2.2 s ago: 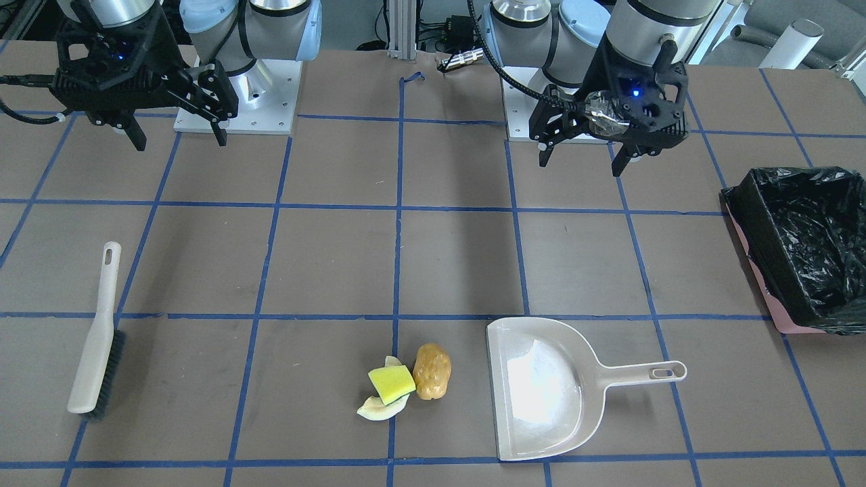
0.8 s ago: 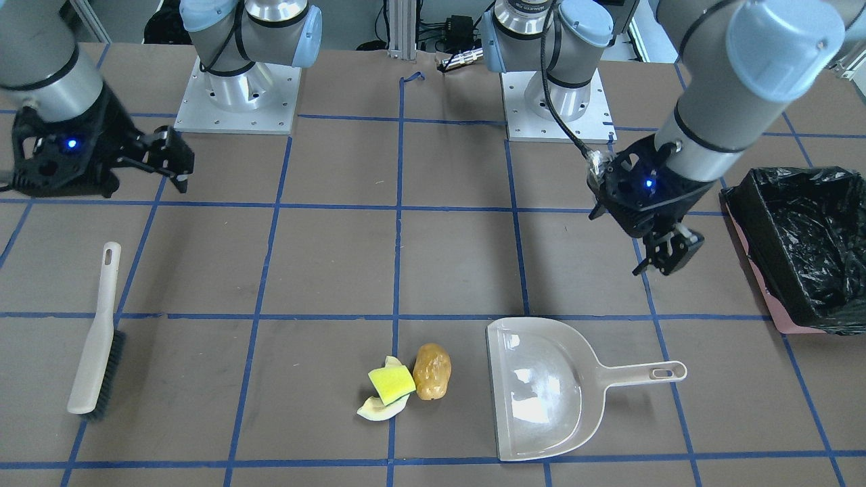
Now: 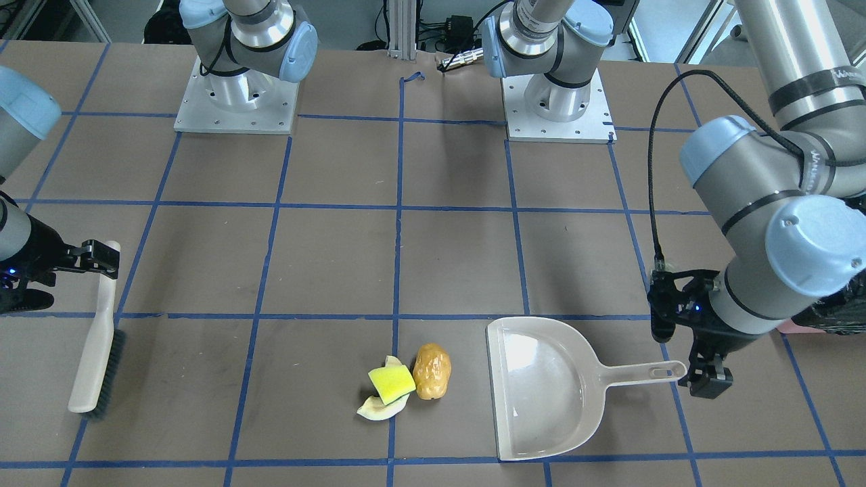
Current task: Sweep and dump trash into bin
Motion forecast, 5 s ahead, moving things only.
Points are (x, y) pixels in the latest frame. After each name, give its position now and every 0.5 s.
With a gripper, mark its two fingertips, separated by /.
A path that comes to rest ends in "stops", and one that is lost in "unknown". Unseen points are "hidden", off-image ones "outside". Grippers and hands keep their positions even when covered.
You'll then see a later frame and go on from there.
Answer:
white hand brush: (97, 338) (97, 338) (98, 338) (101, 341) (105, 343) (192, 357) (296, 373) (347, 369) (392, 366) (424, 364) (456, 362)
yellow sponge: (391, 383) (391, 383) (391, 383) (391, 383) (391, 383) (391, 383) (391, 383) (392, 383) (423, 388) (455, 390) (495, 393)
brown potato: (432, 371) (432, 371) (432, 371) (432, 371) (432, 371) (432, 371) (432, 371) (432, 371) (451, 365) (473, 357) (492, 350)
pale curved fruit slice: (384, 398) (384, 398) (384, 398) (384, 398) (384, 398) (384, 398) (384, 398) (385, 398) (413, 398) (444, 396) (478, 396)
robot's left gripper: (682, 392)/(678, 334) (684, 421)/(672, 362) (670, 415)/(654, 359) (655, 399)/(641, 346) (654, 400)/(642, 351) (651, 396)/(642, 358) (648, 387)/(643, 367) stops
robot's right gripper: (118, 274)/(61, 280) (135, 262)/(84, 270) (127, 266)/(90, 270) (117, 269)/(102, 271) (125, 270)/(109, 271) (217, 275)/(201, 274) (321, 294)/(306, 291) (379, 290)/(364, 287) (422, 290)/(408, 286) (466, 289)/(452, 285) (510, 287)/(496, 284)

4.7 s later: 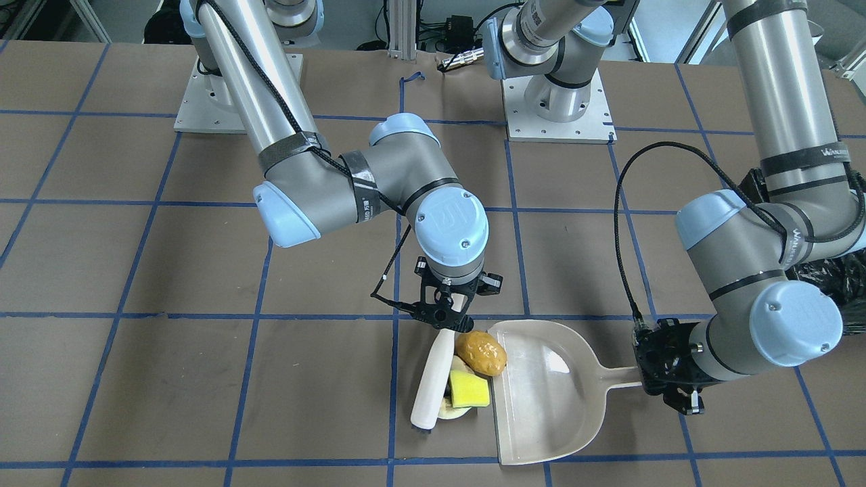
white hand brush: (436, 364) (473, 360) (510, 355) (429, 354) (314, 354) (214, 360) (160, 359) (123, 354) (86, 349) (89, 346) (94, 344)
white dustpan: (558, 390) (558, 390) (558, 390) (566, 384) (576, 377) (620, 358) hidden hidden hidden hidden hidden
yellow sponge: (468, 390) (516, 395) (564, 401) (585, 398) (597, 393) (643, 378) hidden hidden hidden hidden hidden
brown potato: (482, 353) (499, 348) (517, 342) (531, 335) (544, 327) (590, 310) hidden hidden hidden hidden hidden
pale curved fruit slice: (456, 395) (495, 397) (534, 400) (551, 397) (561, 392) (605, 374) hidden hidden hidden hidden hidden
robot's left gripper: (648, 385)/(643, 366) (647, 385)/(642, 365) (646, 385)/(641, 366) (638, 389)/(633, 369) (668, 382)/(663, 362) (769, 359)/(764, 338) outside outside outside outside outside
robot's right gripper: (485, 288)/(471, 284) (531, 285)/(517, 281) (558, 276)/(543, 272) (488, 266)/(472, 262) (338, 264)/(321, 262) (180, 282)/(163, 281) (101, 286)/(83, 286) (100, 284)/(84, 284) (104, 277)/(88, 278) (106, 277)/(88, 278) (117, 277)/(75, 279)

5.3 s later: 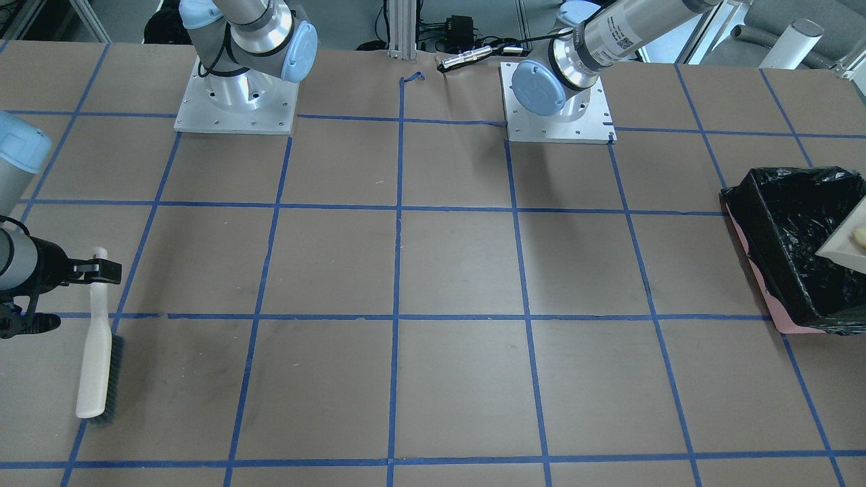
white dustpan: hidden (859, 237) (861, 228) (857, 223) (827, 235) (797, 248) (734, 282) (627, 346) (587, 373) (567, 389) (559, 393)
brown potato: hidden (861, 200) (834, 208) (810, 215) hidden hidden hidden (810, 216) hidden hidden hidden
pale curved fruit slice: (862, 235) (845, 237) (807, 223) (775, 211) hidden hidden hidden (775, 211) hidden hidden hidden
robot's left gripper: outside outside outside outside outside outside (860, 314)/(856, 294) (737, 368)/(733, 346) (679, 407)/(674, 385) (656, 406)/(652, 384) (652, 394)/(649, 373)
robot's right gripper: (115, 278)/(68, 279) (85, 251)/(22, 252) (106, 198)/(32, 191) (197, 189)/(123, 173) (220, 196)/(151, 178) (225, 195)/(153, 181) (225, 194)/(151, 185) stops

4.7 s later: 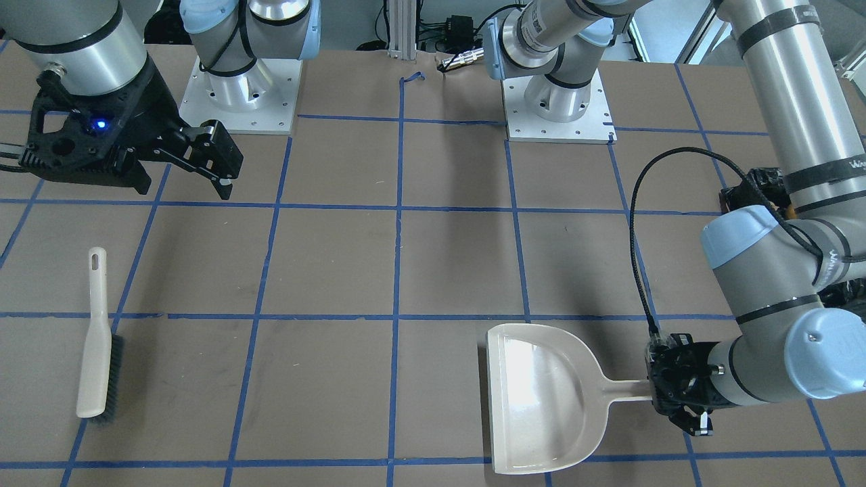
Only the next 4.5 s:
robot's left gripper: (652, 398)/(648, 378) (652, 393)/(648, 373) (652, 410)/(641, 362) (596, 403)/(567, 343) (595, 299)/(552, 243) (622, 227)/(557, 192) (650, 197)/(580, 181) (642, 186)/(574, 173) stops

